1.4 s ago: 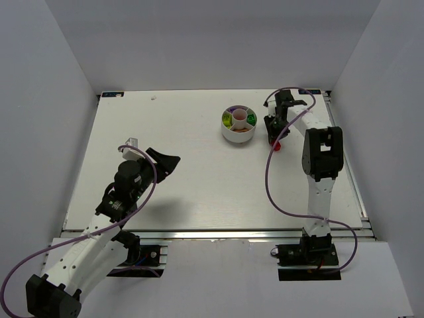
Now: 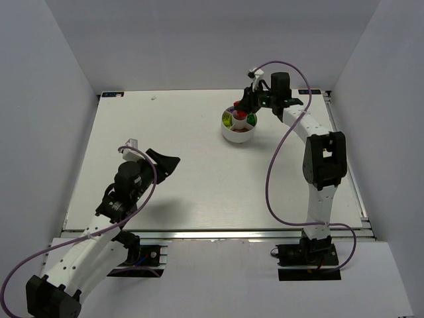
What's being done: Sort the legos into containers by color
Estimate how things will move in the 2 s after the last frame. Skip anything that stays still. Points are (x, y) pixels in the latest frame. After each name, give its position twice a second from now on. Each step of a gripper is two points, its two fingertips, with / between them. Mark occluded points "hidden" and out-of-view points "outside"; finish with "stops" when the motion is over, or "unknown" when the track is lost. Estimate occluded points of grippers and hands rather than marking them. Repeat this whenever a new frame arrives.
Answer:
robot's left gripper: (170, 164)/(178, 158) (170, 164)/(179, 158) (170, 164)/(179, 158) (174, 160)/(174, 160) (173, 151)/(184, 148)
robot's right gripper: (235, 107)/(238, 105) (234, 108)/(237, 105) (230, 108)/(236, 103) (241, 101)/(254, 89) (294, 127)/(311, 122)

